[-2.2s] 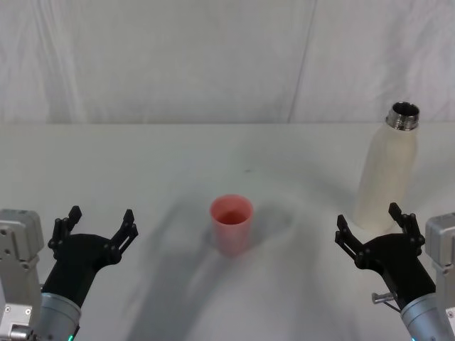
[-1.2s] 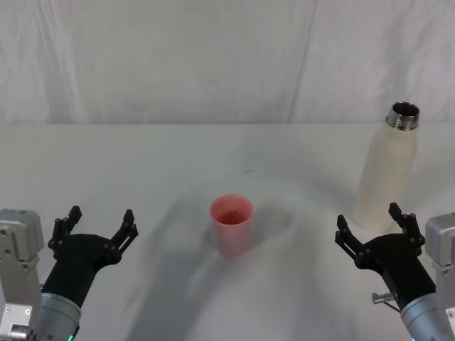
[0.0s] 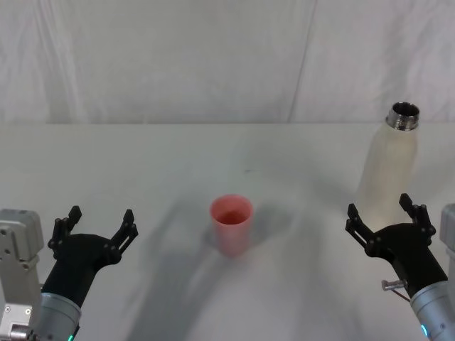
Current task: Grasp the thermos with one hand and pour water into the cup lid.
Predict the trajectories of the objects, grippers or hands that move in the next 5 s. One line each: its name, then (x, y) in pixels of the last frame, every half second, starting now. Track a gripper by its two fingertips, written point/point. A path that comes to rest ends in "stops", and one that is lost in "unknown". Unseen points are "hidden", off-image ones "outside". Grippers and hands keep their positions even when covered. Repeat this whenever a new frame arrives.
cream thermos with steel neck: (387, 173) (387, 173) (387, 173) (387, 173) (387, 173) (387, 173) (387, 173) (387, 173) (388, 173) (387, 163) (380, 149)
robot's right gripper: (352, 205)/(401, 197) (363, 194)/(411, 189) (369, 187)/(415, 182) (370, 183)/(415, 178) (370, 180)/(414, 175) (365, 176)/(408, 170) (363, 172)/(405, 166) (362, 170)/(404, 165) (363, 170)/(404, 165) (362, 165)/(403, 157) (354, 153)/(395, 138)

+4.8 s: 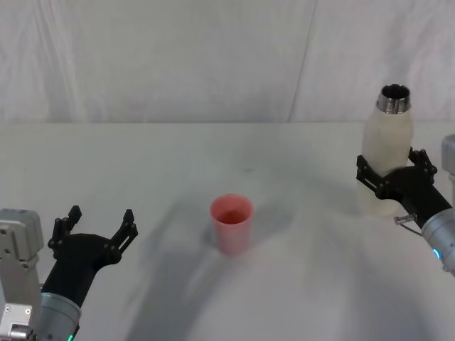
cream thermos with steel neck: (385, 154) (371, 142) (358, 132) (342, 132) (327, 137) (311, 150) (302, 164) (301, 175) (303, 174) (304, 170) (303, 170)
robot's right gripper: (360, 157)/(401, 145) (346, 150)/(386, 129) (334, 146)/(370, 115) (324, 149)/(354, 112) (311, 156)/(335, 116) (295, 171)/(312, 130) (291, 185)/(302, 144) (291, 194)/(300, 154) (294, 192)/(301, 153) (294, 188)/(301, 149) (294, 188)/(299, 150)

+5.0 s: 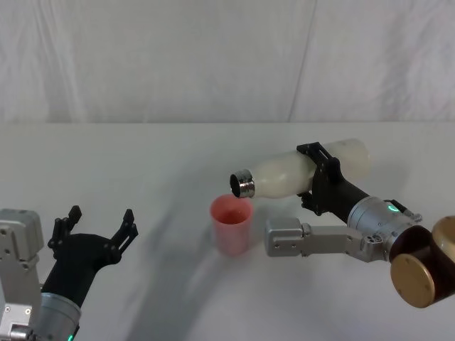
cream thermos with steel neck: (303, 170) (304, 168) (305, 166) (305, 162) (304, 161) (304, 161) (305, 162) (305, 161) (307, 159) stops
robot's right gripper: (294, 188)/(299, 150) (295, 187)/(299, 149) (297, 185)/(300, 147) (297, 181)/(299, 143) (296, 180)/(299, 142) (296, 180)/(299, 142) (297, 181)/(299, 142) (297, 181)/(299, 142) (298, 179)/(300, 141) (301, 177)/(302, 138) (301, 176)/(302, 138)

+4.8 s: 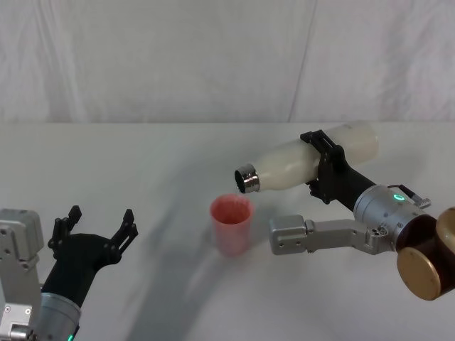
cream thermos with steel neck: (309, 156) (308, 157) (307, 155) (312, 144) (331, 135) (359, 134) (388, 133) (395, 150) (398, 161) (397, 168) (394, 170)
robot's right gripper: (301, 176)/(303, 138) (299, 176)/(303, 137) (296, 175)/(305, 136) (294, 161)/(318, 122) (307, 147)/(342, 114) (333, 139)/(375, 116) (362, 139)/(406, 126) (373, 153)/(416, 143) (374, 165)/(415, 158) (372, 170)/(413, 163) (369, 171)/(410, 164)

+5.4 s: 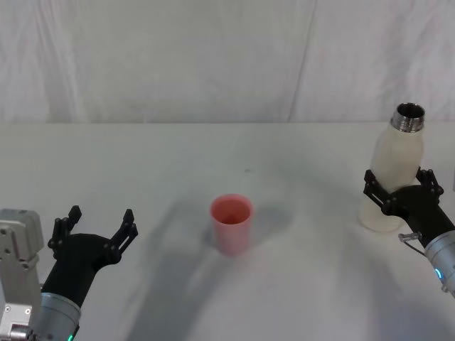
robot's right gripper: (368, 172)/(409, 164) (368, 172)/(409, 165) (368, 172)/(409, 165) (368, 172)/(410, 165) (367, 172)/(410, 165) (368, 172)/(411, 165) (369, 173)/(412, 166) (375, 177)/(418, 170) (379, 184)/(424, 176) (377, 188)/(423, 178) (360, 203)/(405, 192)

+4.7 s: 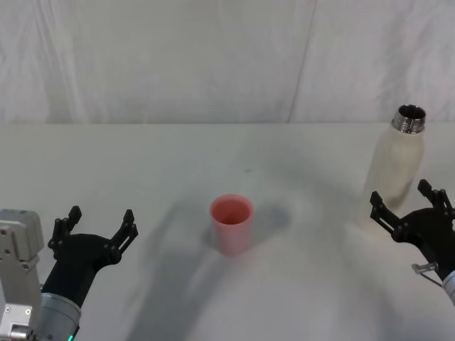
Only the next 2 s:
robot's right gripper: (374, 194)/(419, 184) (350, 209)/(394, 198) (336, 220)/(379, 209) (328, 226)/(370, 213) (327, 227)/(369, 213)

